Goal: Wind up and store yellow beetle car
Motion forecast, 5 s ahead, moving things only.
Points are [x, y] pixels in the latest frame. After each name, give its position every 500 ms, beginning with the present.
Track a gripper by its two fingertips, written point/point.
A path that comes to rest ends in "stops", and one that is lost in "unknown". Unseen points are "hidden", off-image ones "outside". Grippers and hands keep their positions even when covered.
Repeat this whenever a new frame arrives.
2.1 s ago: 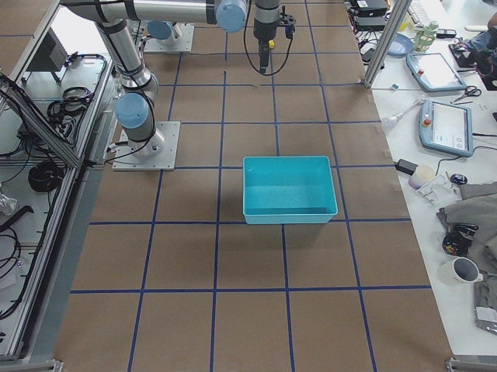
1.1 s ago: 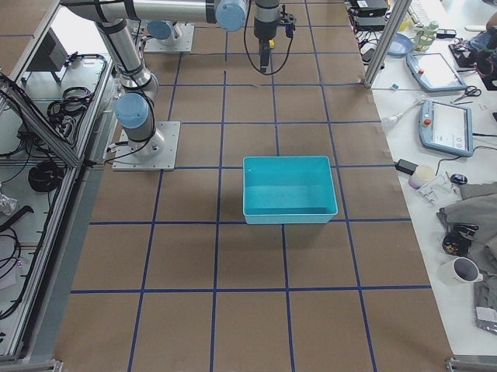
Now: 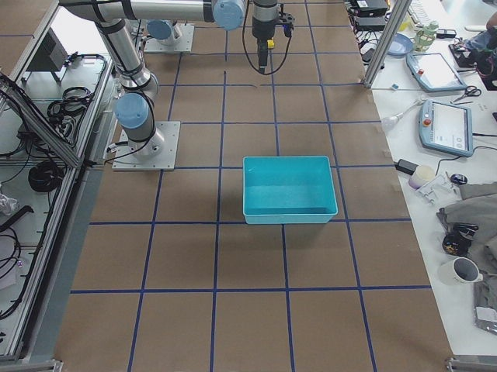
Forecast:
robot's left gripper: outside outside outside outside outside outside [269, 5]/[257, 12] [270, 17]/[257, 20] [276, 26]/[262, 29] [278, 30]/[265, 31] [280, 33]/[265, 33]

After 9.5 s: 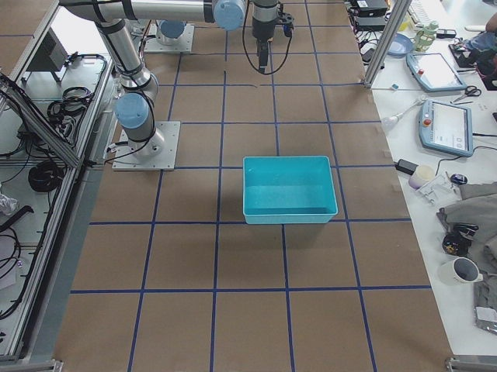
yellow beetle toy car: hidden hidden [274, 98] [277, 123] [279, 143] [280, 151] [280, 151] [280, 151] [280, 151] [280, 151] [283, 146]
robot's left gripper: [276, 24]/[263, 24] [277, 23]/[264, 23] [280, 22]/[268, 24] [286, 9]/[274, 15] outside/[273, 1] outside outside outside outside outside outside
robot's right gripper: [260, 57]/[261, 72] [260, 57]/[262, 73] [260, 58]/[262, 73] [259, 59]/[261, 74] [260, 64]/[269, 78] [265, 87]/[282, 99] [269, 116]/[288, 125] [273, 136]/[294, 140] [272, 145]/[292, 149] [270, 148]/[289, 153] [275, 151]/[285, 153]

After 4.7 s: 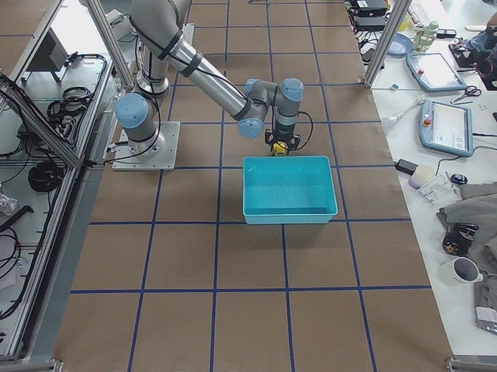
yellow beetle toy car: [280, 151] [285, 142] [290, 133] [293, 134] [293, 165] [290, 180] [286, 190] stops
robot's right gripper: [271, 150]/[287, 153] [276, 150]/[286, 151] [283, 131]/[294, 133] [288, 129]/[300, 131] [286, 162]/[298, 165] [281, 177]/[292, 179] [280, 187]/[291, 189] [280, 184]/[297, 187] [275, 160]/[298, 169] [270, 126]/[282, 143] [270, 85]/[277, 103]

